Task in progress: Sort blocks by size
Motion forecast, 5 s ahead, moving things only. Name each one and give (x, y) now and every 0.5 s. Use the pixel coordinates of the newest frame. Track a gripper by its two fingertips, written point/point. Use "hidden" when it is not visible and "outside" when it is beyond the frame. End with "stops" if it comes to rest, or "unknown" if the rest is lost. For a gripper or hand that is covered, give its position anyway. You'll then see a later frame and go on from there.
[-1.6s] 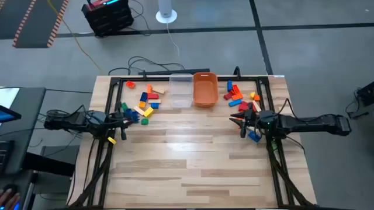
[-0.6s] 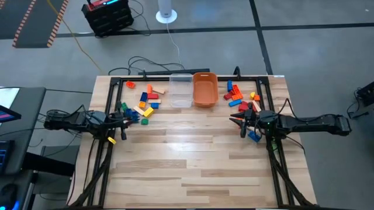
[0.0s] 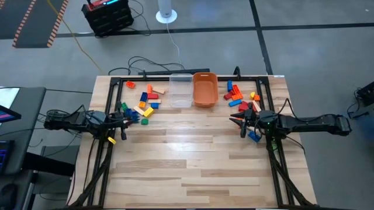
robot's left gripper: (140, 117)/(140, 118) (140, 117)/(140, 118) (138, 111)/(139, 112) (138, 110)/(139, 112) (138, 109)/(139, 111) (145, 100)/(146, 101) (152, 117)/(154, 122) (142, 120)/(142, 128) (141, 119)/(141, 127) (144, 119)/(142, 126) (145, 118)/(144, 125)
robot's right gripper: (229, 118)/(231, 115) (229, 118)/(231, 115) (229, 118)/(231, 115) (229, 118)/(230, 114) (230, 111)/(231, 108) (226, 112)/(227, 109) (211, 128)/(212, 120) (206, 131)/(207, 122) stops

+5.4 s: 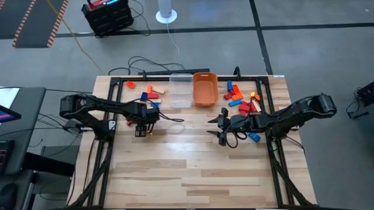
small green block: hidden hidden hidden hidden (173, 103) (178, 95) (179, 97) stops
robot's left gripper: (142, 119)/(142, 126) (139, 119)/(139, 126) (140, 121)/(140, 124) (148, 122)/(149, 124) (173, 100)/(173, 103) (178, 93)/(179, 96) (171, 93)/(174, 99) (146, 108)/(150, 113) (149, 107)/(153, 112) (148, 111)/(151, 116) (150, 113)/(152, 116)

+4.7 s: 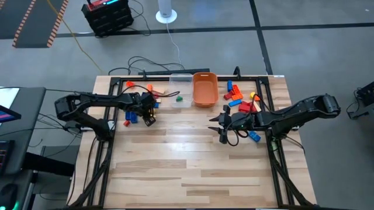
yellow rectangular block: hidden (162, 118) (168, 124) (173, 127) (174, 128) (176, 130) (176, 130) hidden hidden (207, 98) (208, 99)
robot's left gripper: (148, 112)/(150, 115) (154, 113)/(156, 116) (169, 127)/(170, 130) (172, 128)/(173, 132) (174, 129)/(174, 132) (176, 131)/(176, 134) (176, 126)/(177, 132) (167, 117)/(169, 124) (160, 118)/(164, 124) (157, 118)/(160, 125) (160, 116)/(163, 123)
robot's right gripper: (208, 127)/(209, 121) (206, 130)/(206, 121) (192, 134)/(190, 125) (182, 135)/(178, 128) (179, 133)/(175, 126) (178, 132)/(175, 126) (182, 127)/(180, 122) (202, 103)/(202, 97) (205, 102)/(207, 94) (221, 101)/(223, 93) (227, 100)/(231, 93)

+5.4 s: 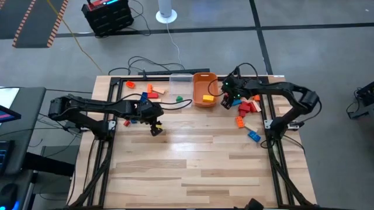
small red brick: (228, 96) hidden (219, 95) (209, 99) (207, 99) stops
orange studded brick: hidden hidden hidden hidden hidden (236, 89) hidden (224, 87) (211, 91) (206, 89) (199, 87)
robot's right gripper: (225, 100)/(229, 94) (225, 98)/(226, 96) (214, 96)/(214, 94) (206, 99)/(207, 94) (228, 89)/(233, 84) (235, 92)/(241, 87) (235, 92)/(238, 88) (221, 92)/(223, 88) (208, 96)/(211, 89) (222, 86)/(229, 80) (224, 85)/(232, 81)

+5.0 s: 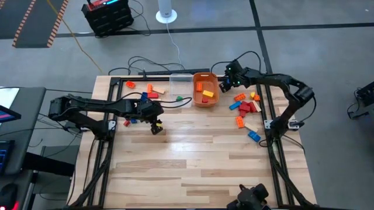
robot's right gripper: (224, 85)/(232, 81) (224, 86)/(230, 82) (231, 89)/(231, 88) (228, 92)/(232, 88) (230, 93)/(236, 88) (229, 93)/(233, 89) (223, 87)/(226, 84) (206, 95)/(210, 88) (223, 98)/(226, 91) (230, 106)/(232, 99) (230, 108)/(231, 102)

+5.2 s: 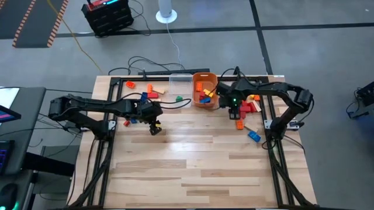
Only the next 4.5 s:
robot's right gripper: (233, 113)/(232, 106) (234, 112)/(232, 105) (235, 112)/(233, 107) (236, 109)/(235, 107) (215, 90)/(215, 88) (206, 100)/(207, 97) (219, 95)/(221, 89) (240, 109)/(241, 103) (248, 111)/(247, 104) (247, 112)/(246, 106)

